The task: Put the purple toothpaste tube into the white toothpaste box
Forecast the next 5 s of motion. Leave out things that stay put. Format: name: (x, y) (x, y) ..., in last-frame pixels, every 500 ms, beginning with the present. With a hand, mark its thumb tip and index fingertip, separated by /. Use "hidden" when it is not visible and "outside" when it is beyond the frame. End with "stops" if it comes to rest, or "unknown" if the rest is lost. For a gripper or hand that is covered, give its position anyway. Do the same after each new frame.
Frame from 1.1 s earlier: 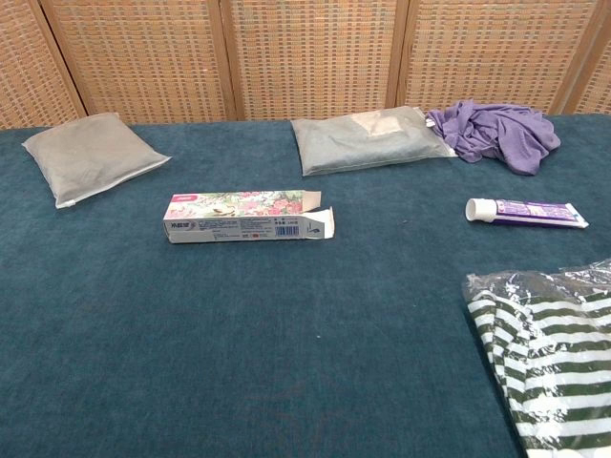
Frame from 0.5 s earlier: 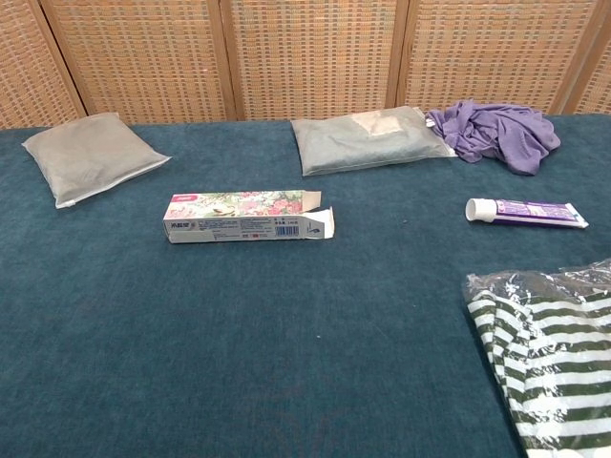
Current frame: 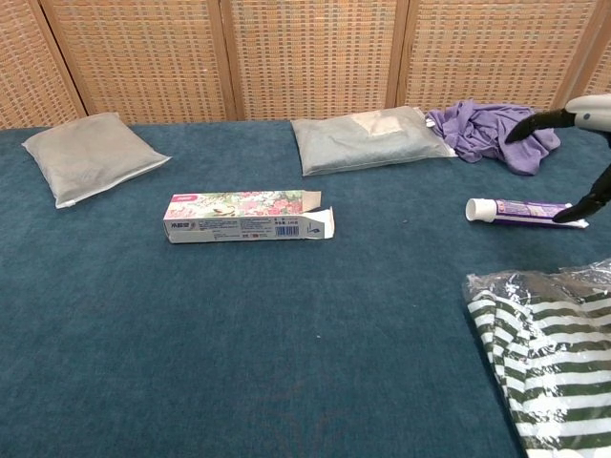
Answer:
purple toothpaste tube: (526, 212) (526, 212) (526, 212) (530, 211) (542, 191) (567, 152) (594, 139) (604, 122) (607, 97) (563, 1) hidden
white floral toothpaste box: (246, 217) (246, 217) (246, 217) (246, 217) (246, 217) (246, 217) (246, 217) (252, 205) (262, 187) (301, 114) (332, 105)
left robot hand: outside outside outside outside outside (40, 197)/(66, 102) (150, 227)/(194, 145) (217, 226)/(245, 161) (250, 209)/(257, 160) (280, 153)/(284, 88) (307, 145)/(313, 76)
right robot hand: (554, 219)/(506, 141) (523, 228)/(504, 183) (517, 225)/(506, 196) (521, 225)/(514, 197) (537, 200)/(531, 174) (565, 163)/(558, 134) (596, 151)/(588, 120) (607, 134)/(600, 102) (609, 109)/(605, 76) outside outside

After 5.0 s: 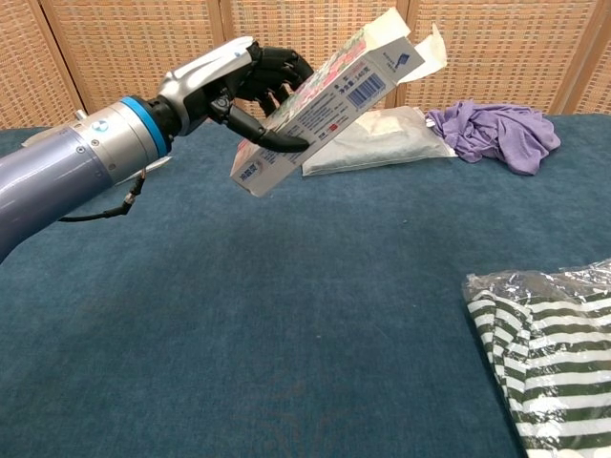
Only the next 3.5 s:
white floral toothpaste box: (332, 105) (351, 88) (354, 76) (362, 70) (358, 69) (277, 140) (239, 203) (244, 244)
left robot hand: (307, 145)/(313, 76) (326, 131)/(330, 62) (330, 121)/(333, 51) (339, 117)/(342, 45) (336, 115)/(338, 45) (254, 174)/(268, 108) (221, 227)/(242, 173) (221, 225)/(258, 141)

